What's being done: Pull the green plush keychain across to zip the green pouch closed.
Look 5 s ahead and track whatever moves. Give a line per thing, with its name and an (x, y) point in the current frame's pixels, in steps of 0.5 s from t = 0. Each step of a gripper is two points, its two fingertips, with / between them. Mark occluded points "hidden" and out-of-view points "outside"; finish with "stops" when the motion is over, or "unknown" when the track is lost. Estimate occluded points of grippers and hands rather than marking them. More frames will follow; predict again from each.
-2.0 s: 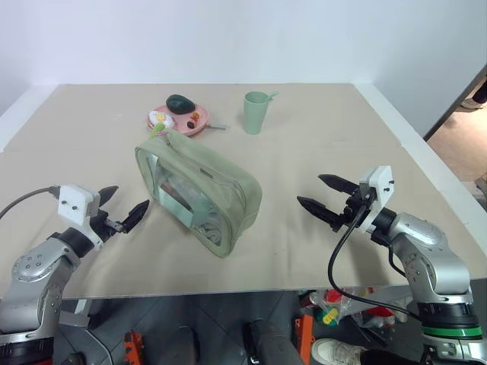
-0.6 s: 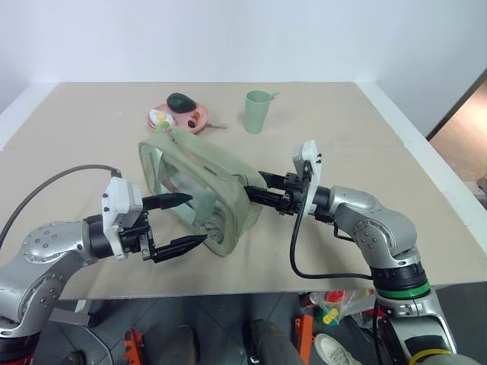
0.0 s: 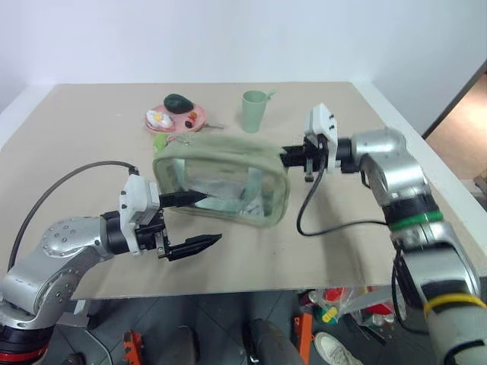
green pouch with clear window: (221, 179) (233, 174) (229, 176) (230, 175) (235, 175) (241, 174) (245, 174) (247, 175) stops
green plush keychain: (161, 146) (167, 150) (164, 151) (165, 150) (170, 152) (175, 154) (180, 156) (205, 143) (237, 128) (236, 136) (233, 138)
left gripper: (208, 195)/(222, 235) (211, 192)/(228, 230) (213, 188)/(230, 227) (212, 189)/(228, 225) (198, 181)/(214, 206) (182, 171)/(197, 182) (174, 160)/(181, 159) (201, 139)/(205, 141) (231, 118)/(234, 121) (214, 123)/(229, 141) (182, 163)/(195, 179)
right gripper: (279, 149)/(279, 157) (288, 112)/(280, 137) (293, 147)/(279, 177) (291, 160)/(279, 177) (295, 163)/(285, 174) (300, 164)/(292, 173) (304, 165)/(297, 172) (306, 168)/(299, 175) (308, 171)/(302, 178) stops

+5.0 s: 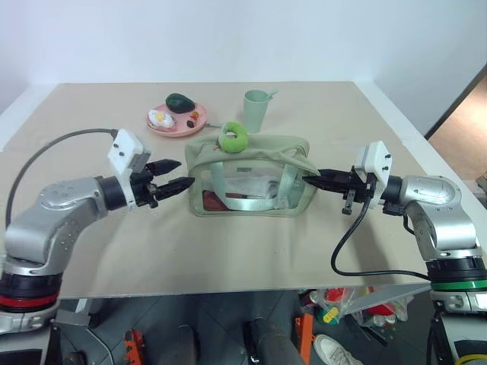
green pouch with clear window: (250, 176) (251, 174) (261, 173) (260, 173) (259, 173) (260, 173) stops
green plush keychain: (233, 138) (231, 133) (240, 134) (235, 132) (230, 132) (230, 133) (233, 132) (247, 104) (367, 143) hidden (330, 183)
left gripper: (182, 163)/(195, 179) (192, 157)/(198, 160) (202, 160)/(207, 164) (201, 160)/(206, 163) (202, 160)/(207, 164) (203, 161)/(208, 164) (204, 162)/(209, 165) (206, 160)/(212, 163) (205, 154)/(210, 157) (206, 154)/(211, 156) (186, 143)/(208, 157)
right gripper: (309, 170)/(302, 178) (308, 168)/(298, 186) (240, 110)/(231, 155) (237, 125)/(231, 146) (232, 132)/(229, 141) (227, 129)/(223, 147) (221, 134)/(218, 139) (235, 101)/(233, 108) (363, 134)/(360, 139) (324, 186)/(322, 191) (364, 136)/(339, 161)

